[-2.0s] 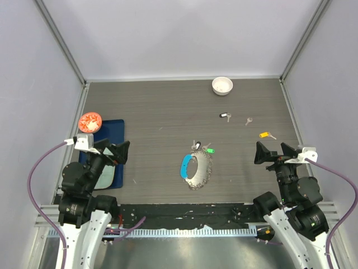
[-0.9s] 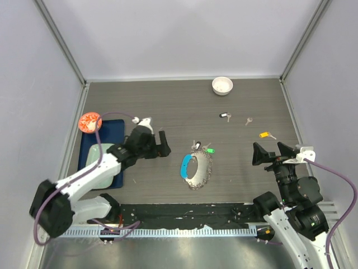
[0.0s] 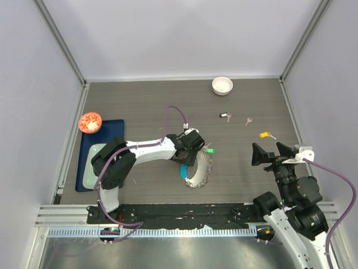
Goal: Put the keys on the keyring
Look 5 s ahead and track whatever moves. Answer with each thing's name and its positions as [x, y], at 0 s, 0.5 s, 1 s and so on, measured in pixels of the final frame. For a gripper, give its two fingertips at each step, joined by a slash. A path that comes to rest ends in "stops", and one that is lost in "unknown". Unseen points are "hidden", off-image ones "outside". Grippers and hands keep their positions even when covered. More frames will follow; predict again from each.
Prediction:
metal keyring with blue handle: [196, 169] [190, 166] [172, 153] [167, 157] [167, 157] [167, 158] [168, 160] [168, 160] [168, 160] [167, 161] [166, 163]
robot's left gripper: [179, 160]/[190, 164] [176, 159]/[180, 160] [159, 149]/[162, 150] [149, 153]/[161, 153] [164, 155]/[179, 158] [167, 166]/[180, 172] [153, 150]/[169, 155] [146, 149]/[162, 152] [146, 149]/[162, 152] [145, 149]/[162, 152] [141, 149]/[158, 152]
robot's right gripper: [254, 143]/[277, 141] [253, 143]/[276, 141] [238, 140]/[259, 136] [213, 146]/[229, 142] [202, 155]/[217, 153] [196, 156]/[208, 152] [186, 154]/[192, 151] [180, 152]/[184, 148] [181, 152]/[182, 151] [179, 154]/[179, 154] [179, 157]/[181, 154]

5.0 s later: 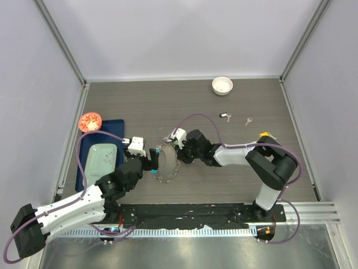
metal keyring with blue handle: [166, 163] [167, 163] [167, 163] [167, 163] [167, 163] [166, 163] [167, 163] [170, 157] [173, 162] stops
robot's left gripper: [141, 150]/[158, 152] [142, 151]/[158, 154] [142, 151]/[158, 154] [142, 151]/[158, 154] [142, 150]/[158, 153] [142, 150]/[158, 153] [143, 151]/[159, 154] [152, 146]/[166, 152] [167, 146]/[174, 155] [173, 151]/[175, 159] [174, 154]/[176, 159]
robot's right gripper: [179, 157]/[181, 154] [178, 157]/[184, 150] [178, 156]/[184, 149] [180, 155]/[182, 152] [180, 156]/[183, 153] [179, 156]/[181, 153] [180, 155]/[180, 154] [178, 145]/[178, 144] [179, 151]/[179, 150] stops

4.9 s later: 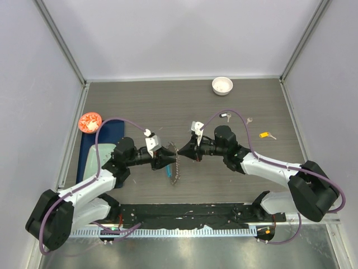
robot's left gripper: [174, 154]/[176, 159] [175, 152]/[176, 158] [175, 151]/[177, 157] [176, 149]/[178, 157] [177, 151]/[178, 156] [177, 154]/[178, 154] [176, 155]/[176, 155] [174, 157]/[174, 157] [178, 148]/[178, 148] [181, 152]/[181, 152] [177, 158]/[177, 158]
robot's right gripper: [178, 152]/[178, 152] [178, 152]/[178, 152] [178, 152]/[178, 152] [178, 153]/[178, 152] [178, 154]/[178, 153] [179, 155]/[179, 155] [177, 154]/[181, 142] [177, 154]/[183, 144] [181, 145]/[190, 137] [190, 143]/[200, 137] [189, 147]/[199, 141]

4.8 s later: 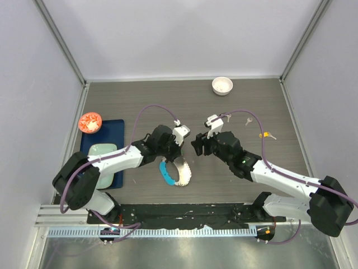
metal keyring with blue handle: [175, 168] [173, 174] [173, 176] [174, 177] [170, 175] [165, 172] [167, 170] [165, 171] [165, 169] stops
robot's left gripper: [181, 154]/[181, 154] [177, 159]/[177, 159] [176, 162]/[176, 162] [178, 163]/[178, 163] [178, 164]/[178, 164] [175, 159]/[177, 166] [166, 150]/[173, 162] [155, 142]/[166, 153] [148, 140]/[161, 150] stops
robot's right gripper: [192, 143]/[203, 137] [183, 157]/[189, 148] [182, 163]/[185, 155] [181, 167]/[182, 160] [180, 166]/[181, 162] [181, 164]/[181, 164] [180, 161]/[181, 160] [180, 169]/[180, 169] [180, 168]/[180, 168] [182, 167]/[187, 158] [178, 169]/[184, 165]

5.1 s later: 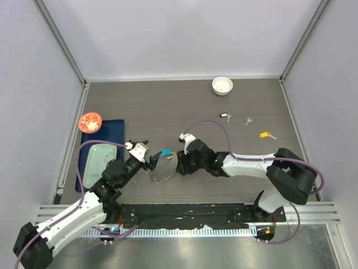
metal keyring with blue handle: [164, 166] [164, 166] [164, 166] [164, 166] [164, 166] [163, 166] [165, 163] [177, 153] [187, 149] [189, 158] [186, 159]
robot's left gripper: [148, 141]/[161, 151] [149, 141]/[161, 151] [147, 140]/[160, 150] [147, 140]/[160, 150] [147, 140]/[160, 150] [147, 140]/[160, 150] [148, 141]/[161, 151] [157, 144]/[168, 157] [167, 133]/[177, 149] [175, 134]/[181, 149] [180, 144]/[182, 150]
robot's right gripper: [177, 170]/[182, 167] [177, 171]/[182, 169] [170, 172]/[175, 169] [173, 172]/[176, 170] [174, 174]/[176, 172] [175, 173]/[175, 172] [177, 166]/[177, 166] [186, 148]/[186, 148] [189, 139]/[189, 138] [186, 144]/[186, 144] [186, 144]/[186, 144]

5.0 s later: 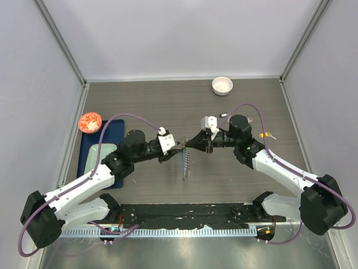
metal keyring with blue handle: [186, 160] [185, 157] [187, 157] [187, 158] [186, 159] [182, 156] [177, 156] [174, 159] [169, 163] [165, 162] [164, 162]
robot's left gripper: [180, 144]/[182, 150] [182, 144]/[184, 150] [182, 143]/[184, 149] [184, 144]/[185, 148] [185, 146]/[185, 146] [182, 144]/[182, 144] [175, 142]/[175, 142] [166, 141]/[166, 141] [160, 154]/[160, 154] [157, 153]/[157, 153] [156, 152]/[156, 152]
robot's right gripper: [186, 144]/[186, 144] [185, 144]/[185, 143] [185, 144]/[185, 144] [185, 145]/[185, 145] [185, 145]/[185, 145] [185, 151]/[185, 139] [190, 123]/[205, 112] [214, 119]/[231, 119] [237, 118]/[252, 122] [253, 119]/[260, 122] [253, 114]/[257, 116]

